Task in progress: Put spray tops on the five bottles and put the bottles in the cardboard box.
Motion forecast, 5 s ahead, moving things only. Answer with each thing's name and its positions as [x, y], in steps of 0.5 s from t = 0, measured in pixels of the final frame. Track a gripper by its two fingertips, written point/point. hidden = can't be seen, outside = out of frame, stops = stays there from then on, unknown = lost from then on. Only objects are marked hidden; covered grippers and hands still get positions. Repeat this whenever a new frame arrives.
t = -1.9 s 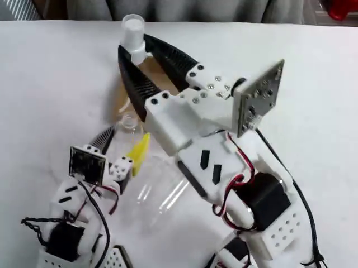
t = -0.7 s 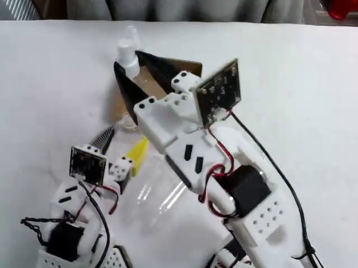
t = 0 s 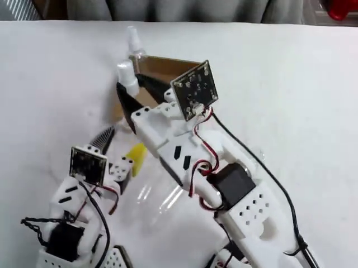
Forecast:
white spray top: [129, 82] [128, 91] [128, 101] [128, 105] [129, 106] [130, 107] [130, 109] [120, 100] [114, 95] [112, 78] [117, 61]
clear plastic bottle: [126, 144] [126, 144] [126, 144] [126, 144] [127, 145] [128, 146] [128, 145] [122, 138] [117, 134] [116, 118] [120, 103]
left gripper: [115, 126]/[148, 134] [115, 126]/[148, 134] [115, 126]/[147, 134] [115, 126]/[146, 134] [116, 126]/[148, 136] [118, 126]/[151, 138] [116, 126]/[150, 135] [107, 118]/[142, 123] [102, 113]/[136, 118] [100, 97]/[133, 102] [105, 82]/[138, 87]
right gripper: [117, 83]/[136, 74] [119, 92]/[139, 82] [120, 102]/[142, 90] [125, 92]/[140, 85] [125, 88]/[135, 84] [124, 91]/[131, 88] [136, 83]/[143, 81] [197, 103]/[205, 100] [265, 140]/[272, 138] [263, 169]/[271, 168] [258, 178]/[267, 175]

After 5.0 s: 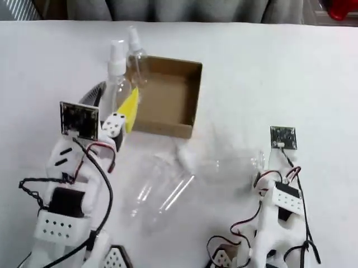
white spray top: [117, 61] [112, 63] [106, 64] [102, 59] [101, 68] [98, 70] [95, 71] [96, 70] [100, 71] stops
left gripper: [105, 82]/[138, 87] [106, 86]/[137, 87] [107, 90]/[136, 88] [105, 85]/[135, 84] [106, 90]/[136, 89] [103, 87]/[135, 85] [101, 85]/[134, 81] [101, 84]/[134, 80] [103, 84]/[137, 82] stops
right gripper: [258, 178]/[267, 175] [203, 167]/[210, 164] [148, 156]/[153, 152] [112, 155]/[118, 149] [123, 140]/[129, 136] [176, 138]/[183, 136] [224, 140]/[231, 140] [247, 154]/[253, 155] stops

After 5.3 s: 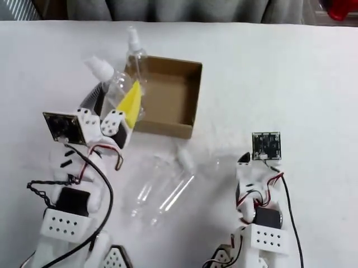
white spray top: [102, 70] [113, 54] [124, 51] [127, 53] [127, 54] [127, 55] [128, 56] [130, 57] [128, 56] [128, 58] [127, 60]
clear plastic bottle: [125, 99] [131, 82] [137, 81] [137, 82] [136, 84] [135, 85] [135, 86] [136, 87] [135, 87] [134, 88] [133, 89]
left gripper: [103, 82]/[138, 80] [113, 67]/[144, 68] [123, 65]/[151, 67] [124, 66]/[151, 68] [123, 69]/[149, 69] [123, 70]/[148, 71] [124, 71]/[149, 72] [125, 71]/[149, 72] [123, 71]/[148, 72] [120, 72]/[149, 72] [117, 73]/[150, 73]

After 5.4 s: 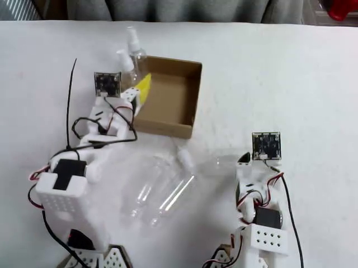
left gripper: [114, 73]/[150, 73] [114, 76]/[147, 77] [108, 98]/[140, 100] [103, 123]/[136, 126] [101, 138]/[123, 138] [100, 147]/[113, 146] [100, 154]/[111, 154] [101, 160]/[109, 161] stops
right gripper: [248, 152]/[254, 154] [248, 152]/[254, 154] [248, 152]/[254, 154] [248, 152]/[254, 154] [244, 159]/[252, 159] [231, 164]/[241, 160] [213, 163]/[226, 157] [197, 163]/[212, 154] [191, 165]/[205, 156] [185, 167]/[198, 158] [196, 168]/[208, 160]

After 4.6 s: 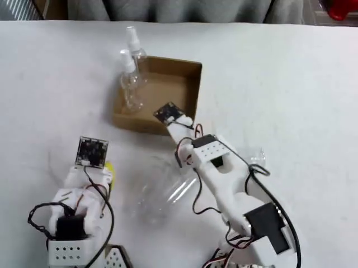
white spray top: [186, 160] hidden hidden hidden hidden [293, 200] [296, 199] [299, 199] [301, 199] [303, 199] [304, 197]
clear plastic bottle: [172, 197] [172, 199] [173, 201] [173, 204] [173, 205] stops
right gripper: [184, 167]/[196, 158] [199, 169]/[211, 160] [214, 170]/[225, 163] [234, 175]/[245, 168] [276, 190]/[287, 185] [292, 206]/[302, 201] [297, 209]/[308, 202] [300, 207]/[314, 202] [303, 206]/[318, 203] stops

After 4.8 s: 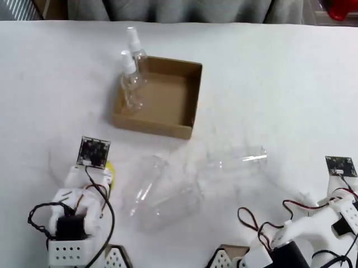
white spray top: [303, 199] [306, 194] [310, 189] [312, 182] [312, 172] [312, 163] [312, 163] [311, 153] [308, 146] [304, 144] [303, 143]
right gripper: [304, 207]/[321, 206] [306, 201]/[321, 201] [312, 197]/[324, 192] [318, 190]/[327, 181] [320, 180]/[328, 170] [321, 171]/[329, 160] [321, 170]/[327, 158] [319, 160]/[325, 148] [314, 151]/[321, 141] [308, 146]/[317, 141] [305, 144]/[315, 140]

